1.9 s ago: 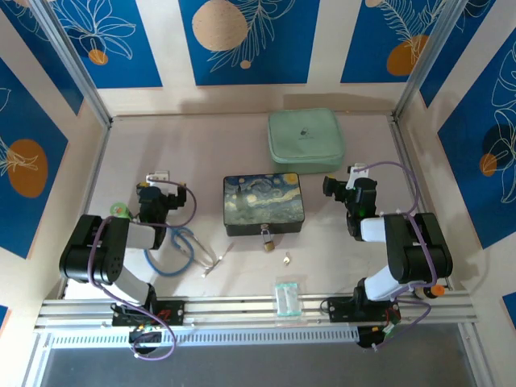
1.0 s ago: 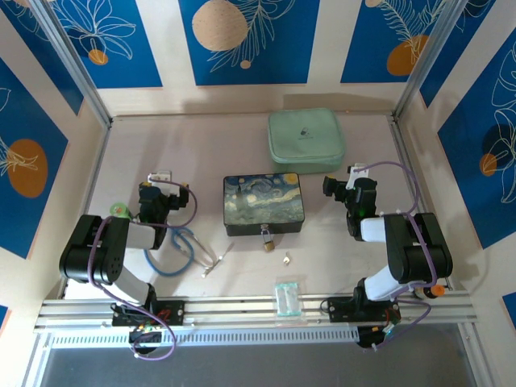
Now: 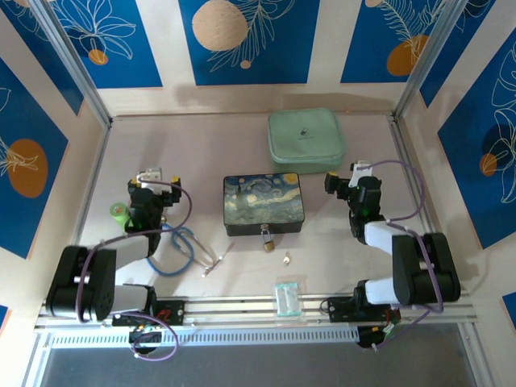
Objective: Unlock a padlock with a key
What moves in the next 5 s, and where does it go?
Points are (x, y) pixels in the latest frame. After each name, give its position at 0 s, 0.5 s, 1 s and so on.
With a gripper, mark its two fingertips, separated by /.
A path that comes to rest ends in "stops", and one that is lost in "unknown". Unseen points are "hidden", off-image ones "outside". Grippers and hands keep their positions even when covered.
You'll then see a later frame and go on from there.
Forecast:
small silver key: (286, 259) (286, 259) (286, 259) (286, 259) hidden hidden hidden hidden (291, 248) (283, 246) (277, 244)
left gripper: (133, 181)/(176, 178) (135, 172)/(172, 168) (169, 198)/(202, 201) (196, 218)/(225, 225) (210, 227)/(236, 234) (223, 235)/(245, 240) (225, 234)/(248, 239) (230, 231)/(254, 237) (244, 228)/(269, 232) (256, 230)/(277, 233) (266, 230)/(283, 233)
right gripper: (331, 174)/(370, 176) (333, 164)/(368, 170) (307, 205)/(337, 201) (289, 237)/(314, 226) (283, 252)/(303, 242) (278, 264)/(293, 255) (283, 261)/(287, 258) (286, 258)/(289, 256) (291, 253)/(293, 249) (284, 250)/(285, 247) (278, 246)/(279, 243)

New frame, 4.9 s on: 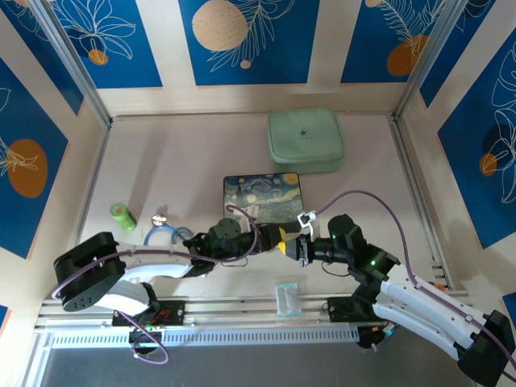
small silver key: (277, 245) (276, 238) (274, 232) (272, 228) (271, 225) (270, 226) (269, 228) (267, 226) (263, 221) (262, 217) (261, 216)
left gripper: (266, 231)/(284, 234) (265, 227)/(281, 228) (265, 222)/(278, 222) (265, 218)/(277, 218) (267, 215)/(277, 214) (270, 218)/(276, 216) (270, 222)/(273, 218) (267, 223)/(269, 219) (262, 217)/(264, 213) (260, 213)/(262, 209) (259, 212)/(262, 208)
right gripper: (278, 248)/(279, 244) (276, 241)/(277, 238) (274, 235)/(275, 232) (273, 231)/(274, 228) (271, 228)/(273, 225) (270, 229)/(272, 226) (270, 232)/(271, 228) (267, 231)/(270, 225) (265, 223)/(267, 219) (263, 220)/(264, 217) (262, 219)/(263, 216)

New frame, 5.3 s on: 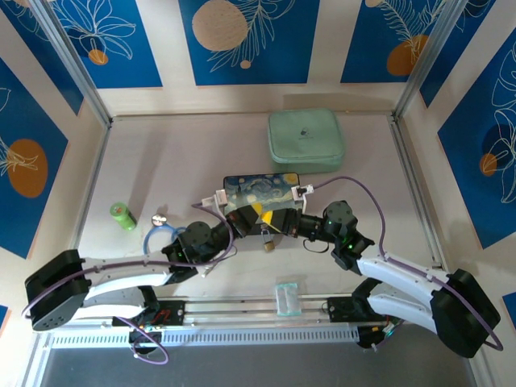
small silver key: (261, 215) (269, 221) (280, 227) (288, 234) (289, 237) (289, 239) (286, 246) (283, 249) (281, 246) stops
left gripper: (258, 212)/(261, 208) (228, 214)/(258, 210) (245, 228)/(268, 234) (256, 237)/(276, 243) (261, 239)/(277, 243) (263, 242)/(274, 244) (265, 245)/(273, 245) (268, 246)/(275, 244) (269, 246)/(276, 243) stops
right gripper: (262, 219)/(263, 216) (271, 224)/(272, 222) (282, 230)/(283, 227) (289, 236)/(289, 234) (290, 240)/(291, 237) (290, 242)/(290, 239) (287, 249)/(288, 246) (283, 252)/(285, 249) stops

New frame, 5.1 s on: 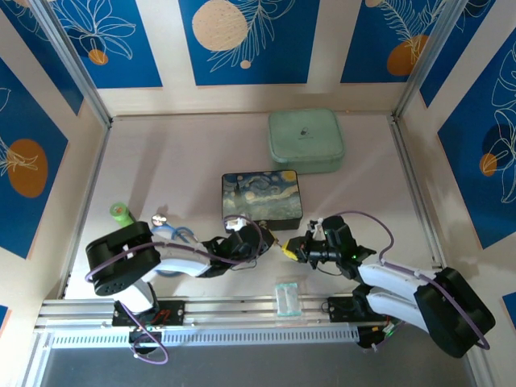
small silver key: (280, 245) (279, 242) (278, 240) (276, 238) (276, 236) (275, 236) (275, 235) (275, 236) (275, 236) (273, 238) (272, 240)
right gripper: (281, 248)/(283, 245) (280, 245)/(281, 242) (279, 243)/(280, 240) (277, 240)/(279, 238) (276, 239)/(278, 236) (276, 238)/(278, 235) (276, 238)/(278, 235) (276, 239)/(279, 234) (277, 240)/(281, 234) stops

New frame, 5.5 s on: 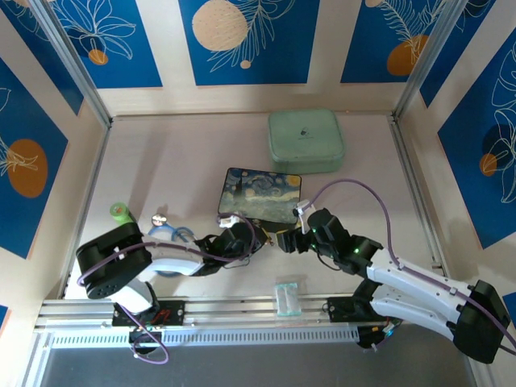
right gripper: (276, 245)/(277, 233) (272, 248)/(276, 236) (268, 252)/(274, 238) (266, 248)/(271, 241) (267, 243)/(270, 239) (269, 241)/(272, 237) (272, 240)/(274, 236) (276, 239)/(276, 234) (279, 239)/(280, 231) (282, 238)/(284, 228) (282, 238)/(283, 227)

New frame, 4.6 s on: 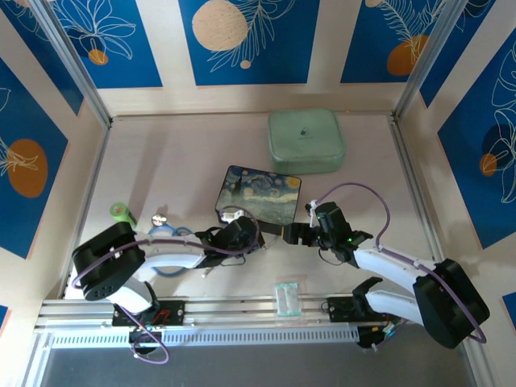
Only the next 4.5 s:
left gripper: (259, 244)/(265, 243) (256, 244)/(263, 243) (256, 244)/(262, 243) (258, 246)/(264, 245) (259, 245)/(265, 245) (262, 245)/(269, 245) (268, 247)/(274, 248) (271, 248)/(278, 249) stops

